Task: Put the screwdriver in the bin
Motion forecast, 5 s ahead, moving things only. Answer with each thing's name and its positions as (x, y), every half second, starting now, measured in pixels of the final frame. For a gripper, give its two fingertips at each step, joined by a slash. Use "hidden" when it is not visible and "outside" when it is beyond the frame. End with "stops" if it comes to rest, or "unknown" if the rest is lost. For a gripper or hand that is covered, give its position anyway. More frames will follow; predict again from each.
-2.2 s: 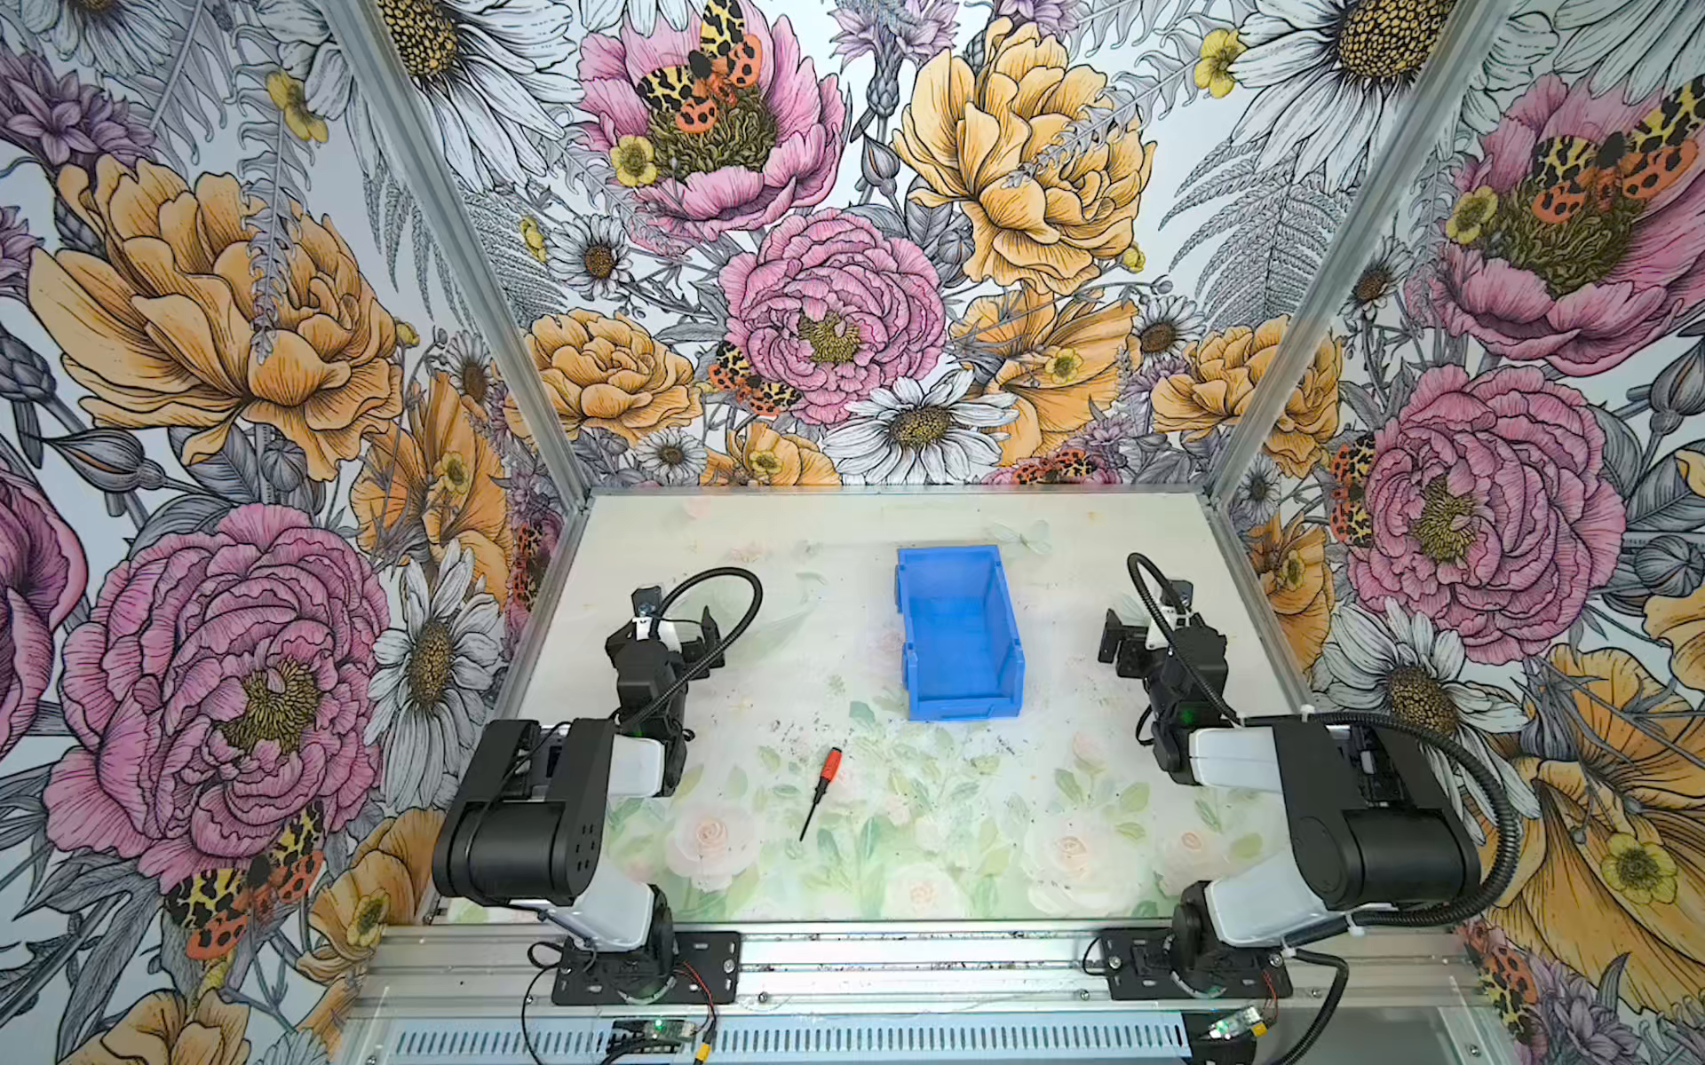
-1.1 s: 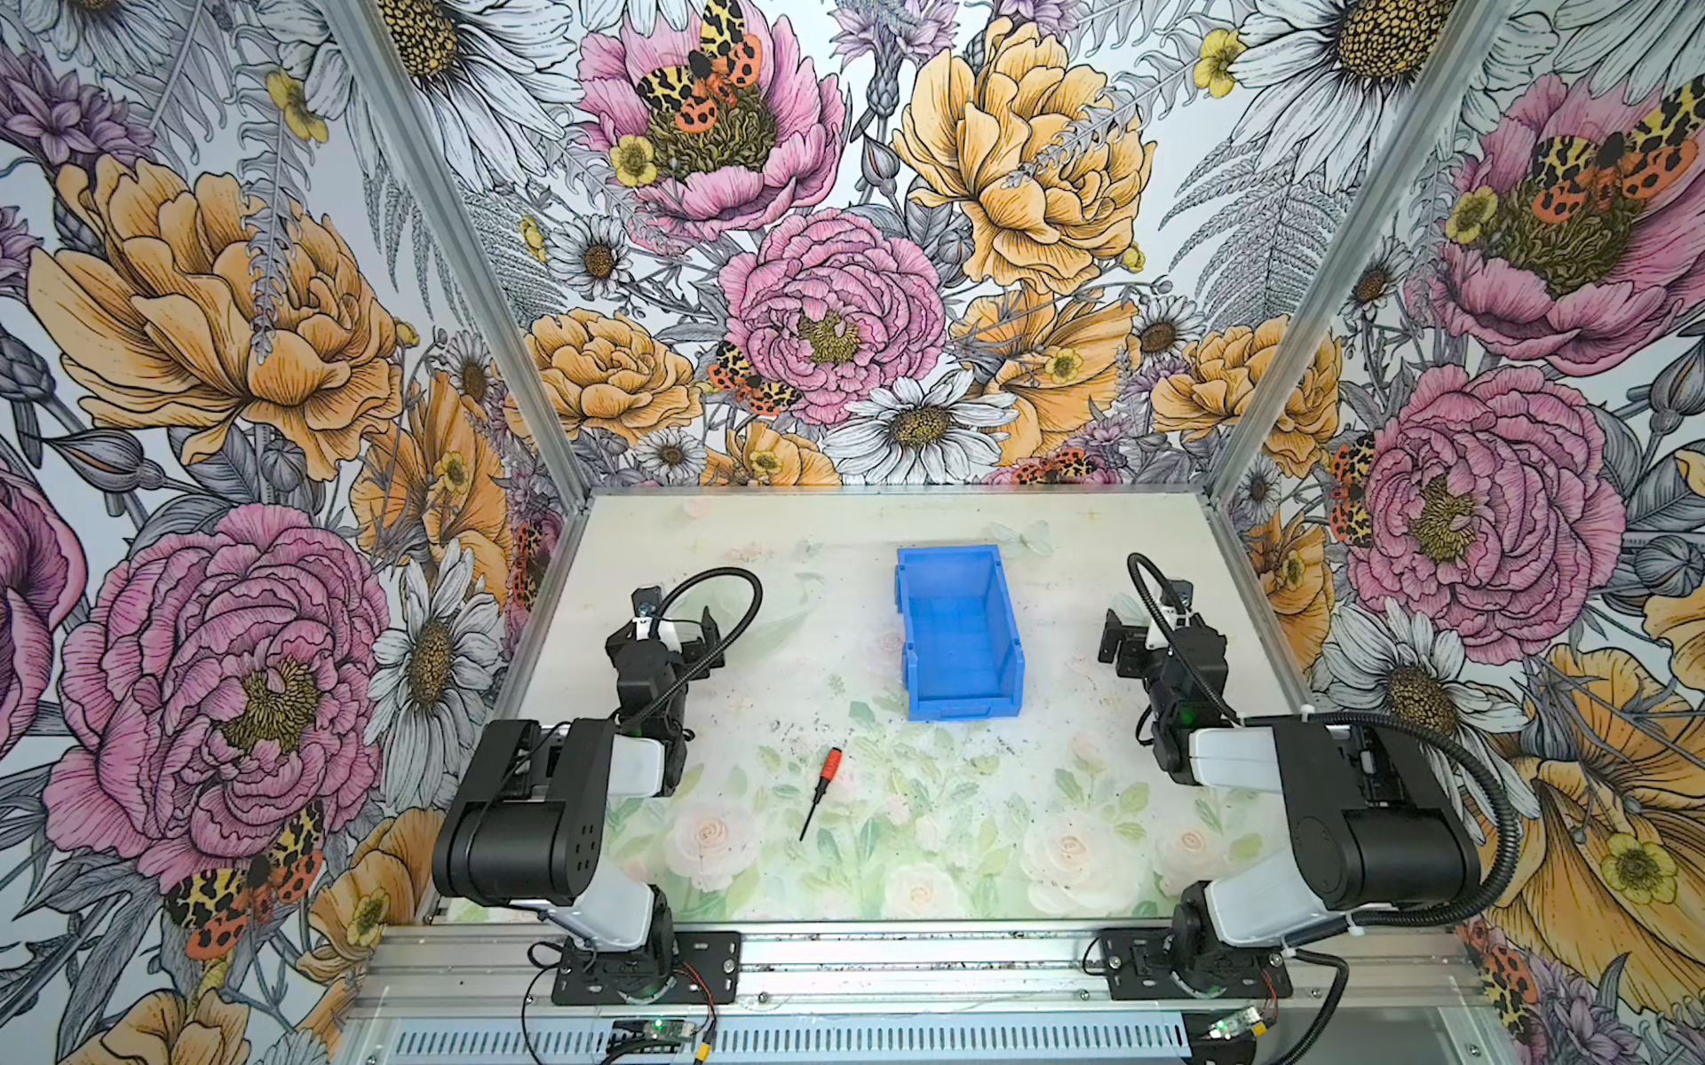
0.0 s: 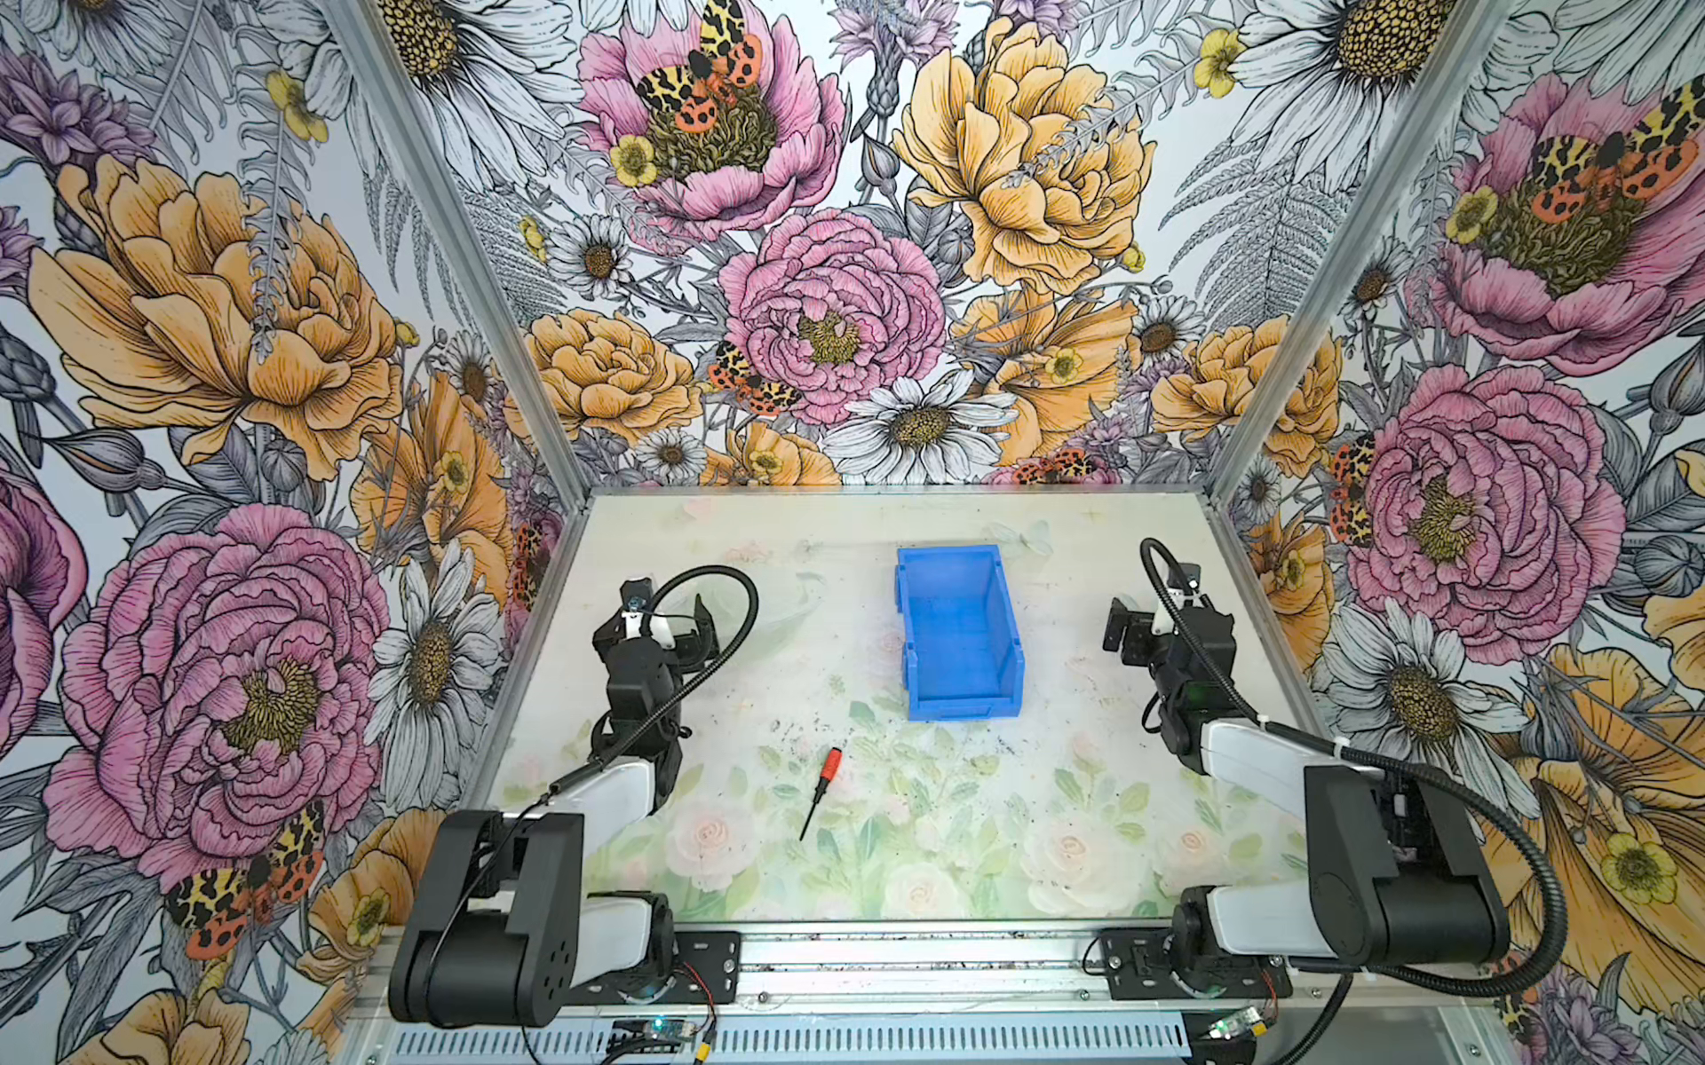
orange-handled screwdriver: (821, 791) (821, 791) (821, 791) (821, 791) (821, 791) (823, 792) (831, 785) (845, 753) (860, 698) (889, 646) (926, 630)
left gripper: (623, 607)/(701, 602) (655, 610)/(730, 607) (711, 651)/(781, 650) (772, 724)/(836, 730) (801, 772)/(858, 779) (813, 779)/(850, 785) (825, 769)/(846, 772) (837, 737)/(858, 739) (850, 682)/(871, 685) (878, 633)/(899, 633) (915, 616)/(936, 616)
right gripper: (1114, 604)/(1183, 604) (1071, 618)/(1140, 618) (1001, 673)/(1064, 653) (956, 728)/(1012, 691) (939, 755)/(992, 708) (940, 756)/(994, 710) (943, 753)/(996, 706) (949, 743)/(1004, 698) (962, 727)/(1020, 686) (986, 711)/(1049, 676) (996, 704)/(1060, 671)

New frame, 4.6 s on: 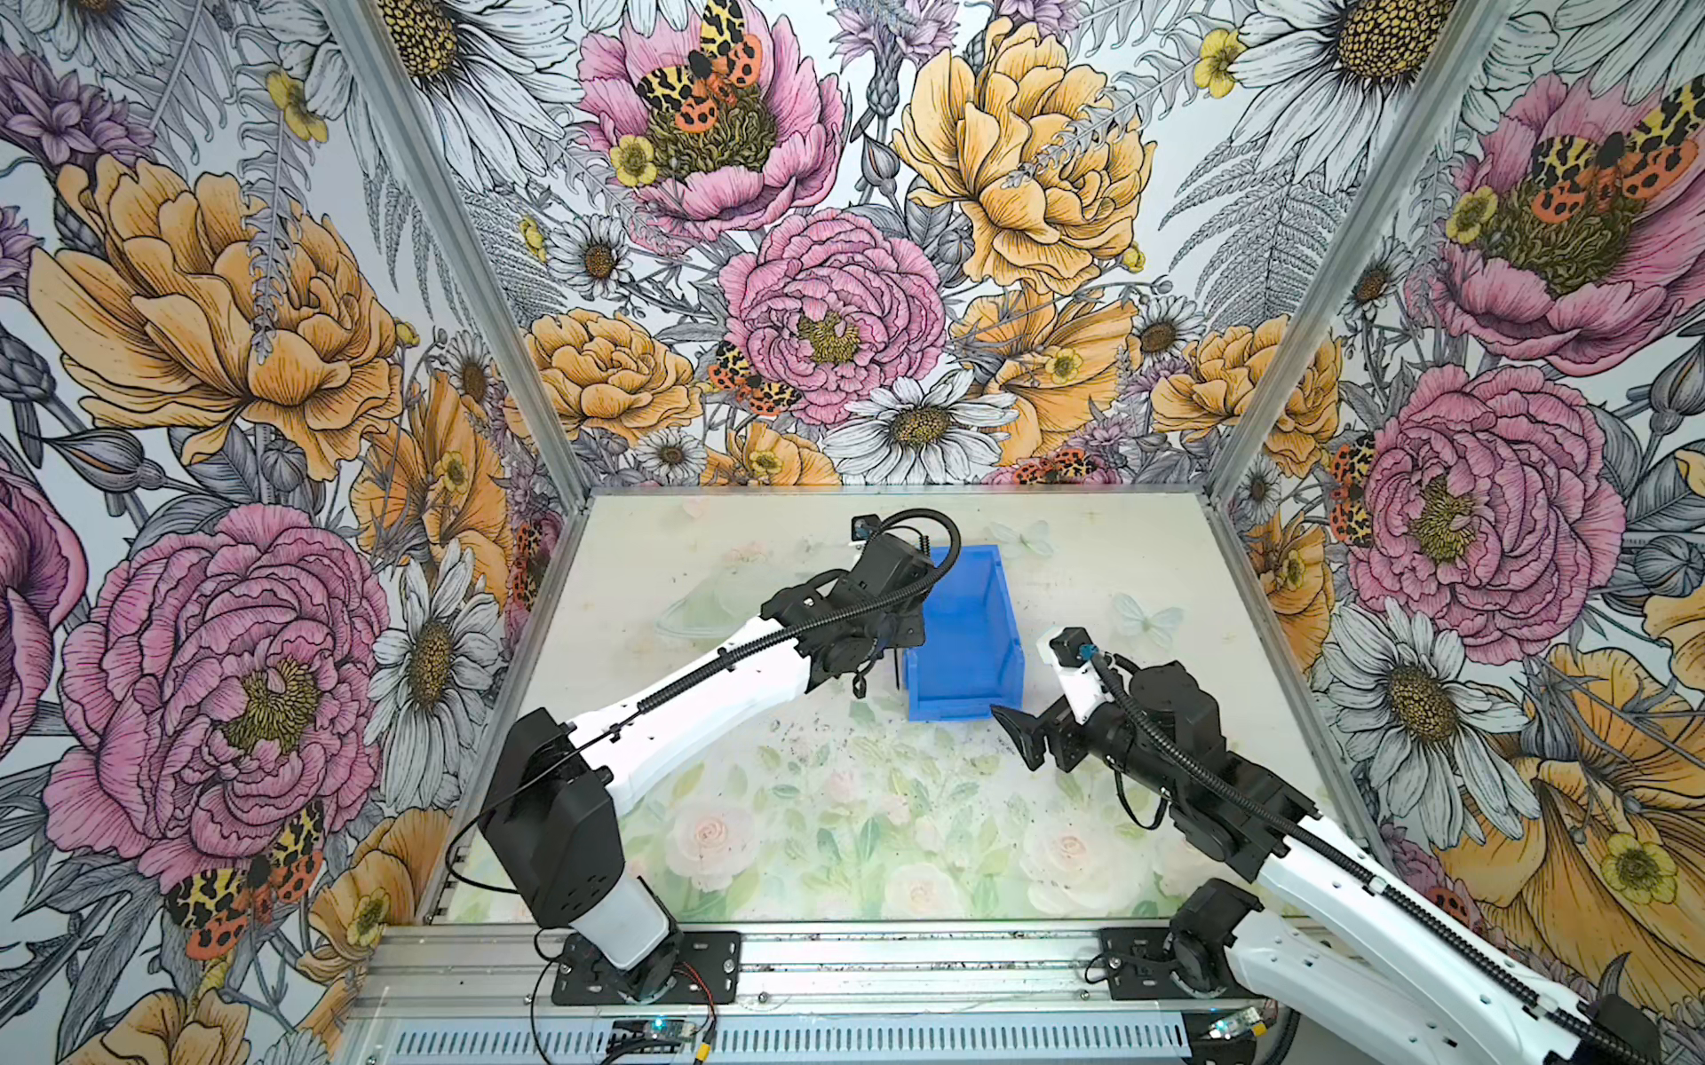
orange-handled screwdriver: (895, 636) (933, 628) (957, 627) (959, 641) (959, 654) stops
left gripper: (885, 623)/(906, 623) (923, 615)/(944, 615) (947, 614)/(968, 614) (948, 628)/(970, 628) (948, 641)/(970, 641) (948, 644)/(970, 644) (947, 644)/(973, 644) (947, 640)/(984, 642) (950, 630)/(1008, 635) (874, 634)/(936, 639) (776, 638)/(842, 640)
right gripper: (991, 708)/(1055, 674) (998, 703)/(1062, 670) (1005, 698)/(1069, 667) (1010, 694)/(1075, 665) (1010, 692)/(1077, 663) (1012, 692)/(1079, 663) (1014, 692)/(1079, 663) (1016, 692)/(1080, 663) (1017, 690)/(1081, 663) (1026, 683)/(1091, 660) (1045, 675)/(1112, 660)

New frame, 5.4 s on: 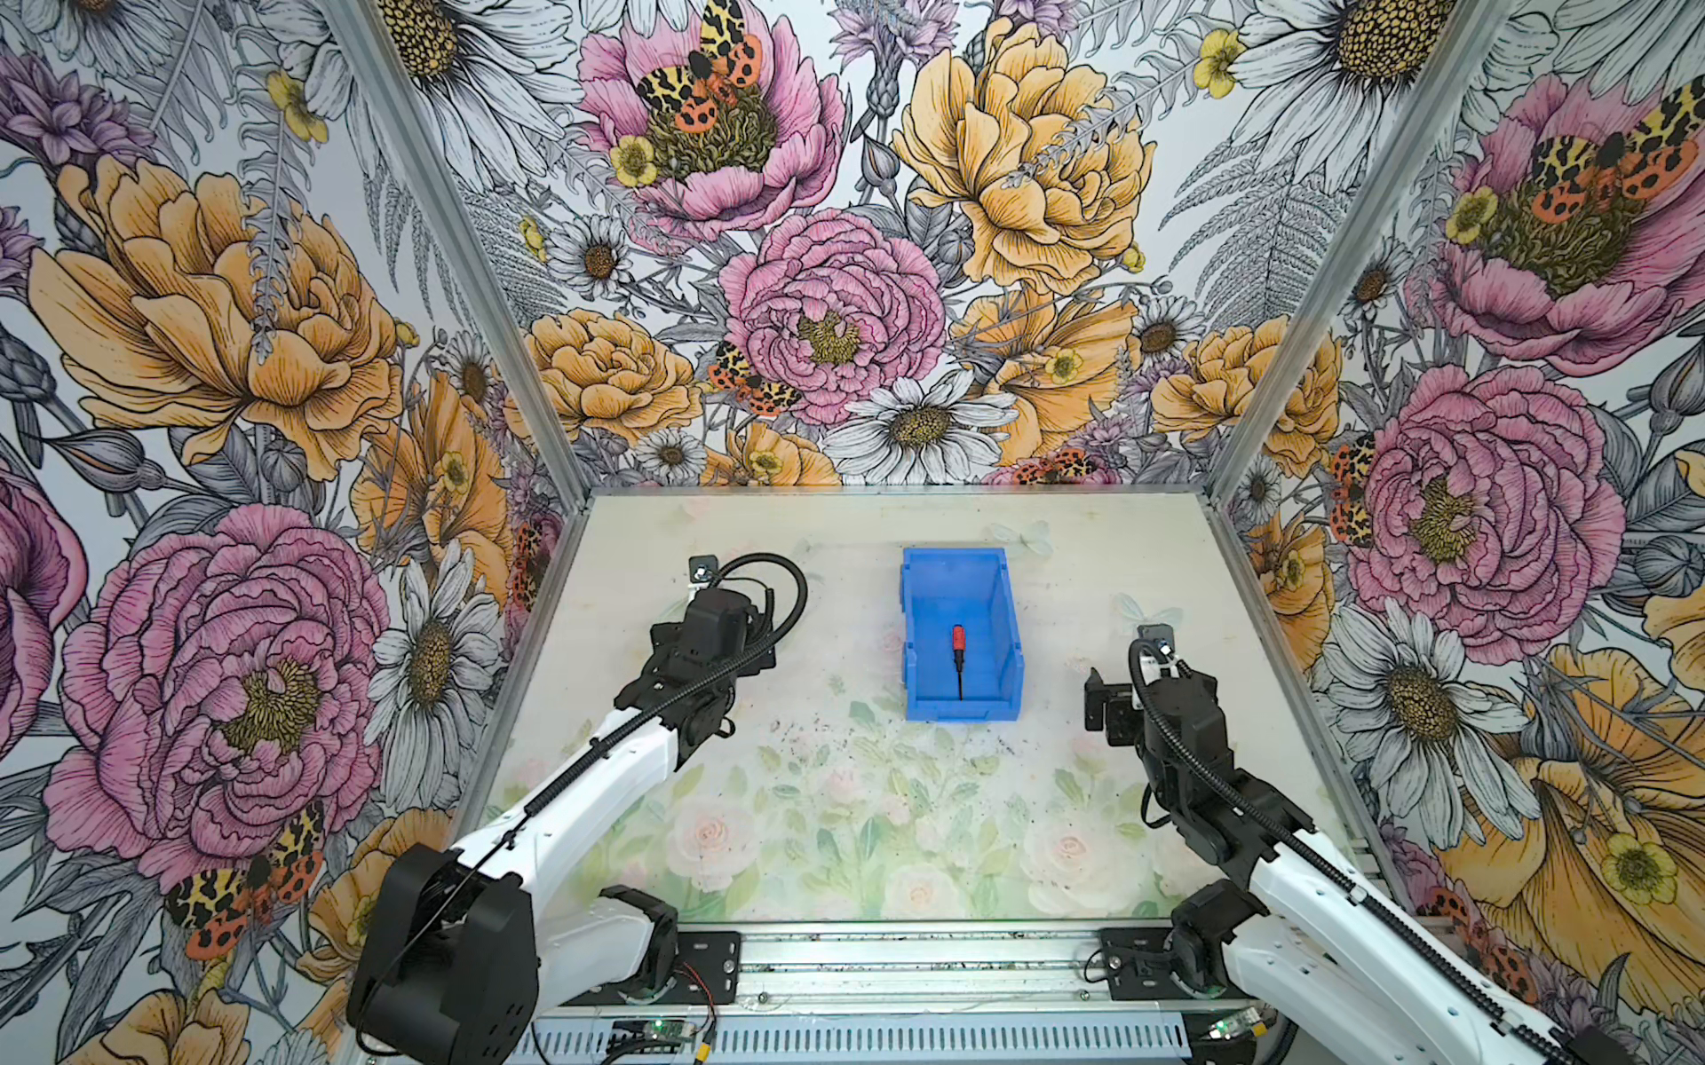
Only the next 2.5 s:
left gripper: (695, 634)/(770, 623) (660, 649)/(733, 643) (633, 644)/(706, 641) (623, 617)/(697, 612) (633, 614)/(705, 610) (637, 612)/(709, 610)
right gripper: (1090, 671)/(1159, 668) (1123, 674)/(1192, 678) (1138, 663)/(1208, 670) (1128, 632)/(1197, 636) (1117, 611)/(1184, 614) (1105, 615)/(1173, 616)

